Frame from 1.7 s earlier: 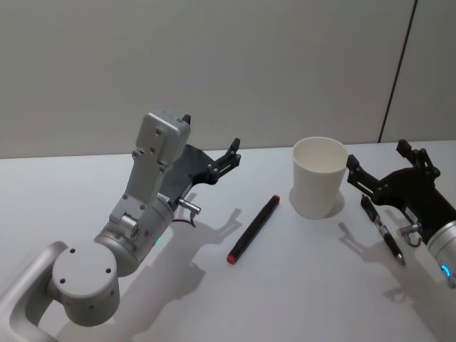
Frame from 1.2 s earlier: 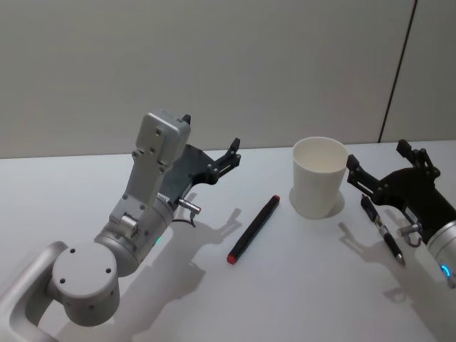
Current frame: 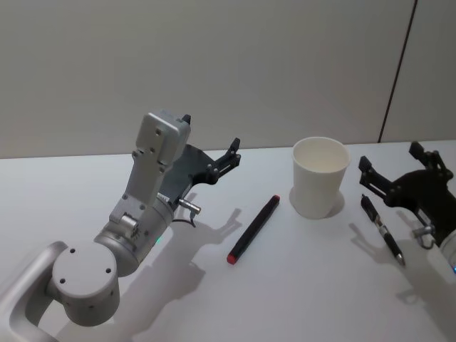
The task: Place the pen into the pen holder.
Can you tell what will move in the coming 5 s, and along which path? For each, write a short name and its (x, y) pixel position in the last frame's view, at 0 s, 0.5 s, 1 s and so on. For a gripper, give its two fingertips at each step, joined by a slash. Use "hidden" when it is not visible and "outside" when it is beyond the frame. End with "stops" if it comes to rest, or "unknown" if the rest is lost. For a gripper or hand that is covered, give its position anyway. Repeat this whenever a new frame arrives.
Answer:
robot's right gripper: (363, 160)/(411, 145) (384, 167)/(435, 155) (395, 166)/(448, 157) (398, 176)/(451, 170) (388, 199)/(439, 192) (379, 204)/(429, 197) (370, 206)/(418, 199) (358, 211)/(404, 204) (355, 217)/(401, 210) (355, 221)/(400, 214) (356, 221)/(396, 215)

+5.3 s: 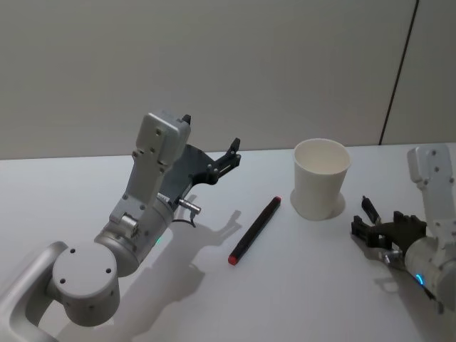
black ballpoint pen: (383, 229) (383, 229) (383, 229) (383, 229) (382, 229) (381, 227) (380, 221) (380, 195) (378, 154) (371, 105) (351, 66)
robot's right gripper: (358, 221)/(394, 216) (362, 219)/(395, 215) (365, 218)/(394, 214) (367, 217)/(390, 214) (368, 216)/(387, 213) (372, 215)/(382, 214) (373, 211)/(380, 209) (372, 186)/(380, 184) (371, 148)/(379, 146) (366, 102)/(375, 99) (346, 62)/(354, 58)

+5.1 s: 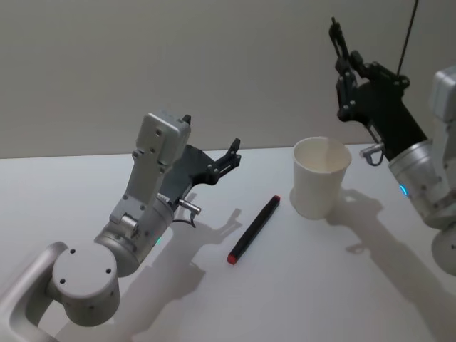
black ballpoint pen: (347, 58) (332, 67) (320, 82) (307, 99) (307, 118) (310, 139) (313, 159) (313, 164) stops
robot's right gripper: (342, 59)/(350, 55) (327, 67)/(335, 63) (311, 83)/(318, 78) (299, 99)/(306, 94) (299, 111)/(309, 104) (289, 119)/(317, 100) (291, 115)/(336, 88) (309, 110)/(355, 85) (333, 126)/(381, 107) (349, 152)/(397, 136) (350, 158)/(399, 143)

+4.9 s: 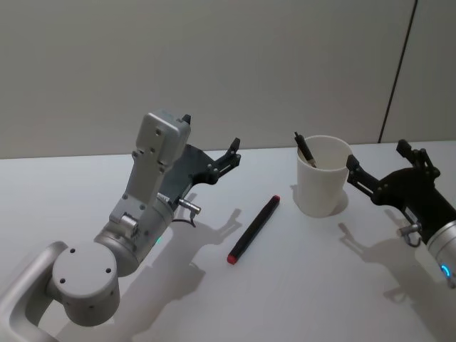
robot's left gripper: (189, 120)/(235, 143) (190, 122)/(236, 145) (190, 137)/(235, 162) (196, 163)/(240, 189) (214, 189)/(256, 215) (232, 201)/(273, 226) (232, 206)/(274, 230) (227, 215)/(268, 237) (224, 223)/(264, 245) (221, 228)/(261, 248) (219, 229)/(259, 247)

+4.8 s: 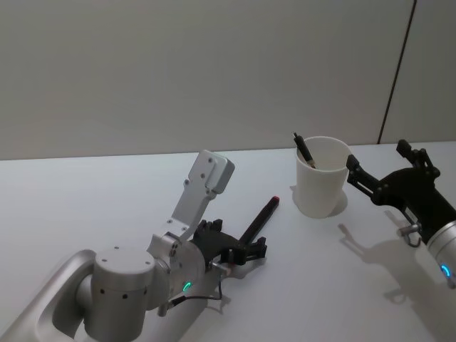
black marker with red ends: (254, 229) (253, 230) (252, 229) (251, 228) (251, 228) (250, 227) (248, 223) (245, 219) (243, 214) (242, 194) (244, 170)
robot's left gripper: (219, 228)/(260, 246) (220, 230)/(255, 245) (224, 233)/(250, 243) (227, 234)/(249, 243) (231, 235)/(249, 243) (234, 235)/(248, 242) (235, 236)/(245, 242) (235, 235)/(243, 239) (232, 225)/(241, 229) (230, 206)/(239, 210) (227, 184)/(236, 189)

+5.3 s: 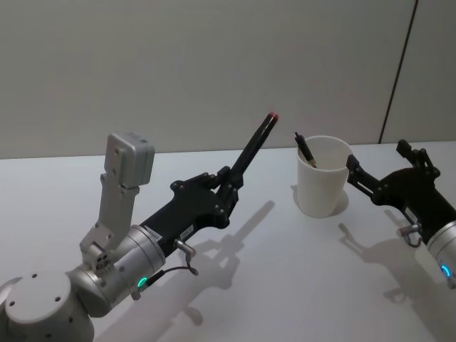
black marker with red ends: (247, 155) (264, 158) (281, 160) (284, 161) (284, 161) (286, 162) (293, 167) (296, 168) stops
robot's left gripper: (230, 175)/(239, 180) (247, 171)/(255, 177) (260, 176)/(268, 183) (263, 176)/(271, 183) (263, 174)/(271, 182) (265, 176)/(273, 184) (272, 181)/(279, 190) (274, 183)/(282, 191) stops
robot's right gripper: (350, 158)/(399, 143) (350, 158)/(399, 143) (350, 158)/(399, 143) (350, 158)/(399, 143) (350, 158)/(399, 143) (337, 151)/(384, 136) (329, 147)/(376, 132) (327, 147)/(374, 131) (334, 156)/(380, 139) (338, 164)/(382, 146) (336, 157)/(376, 144)

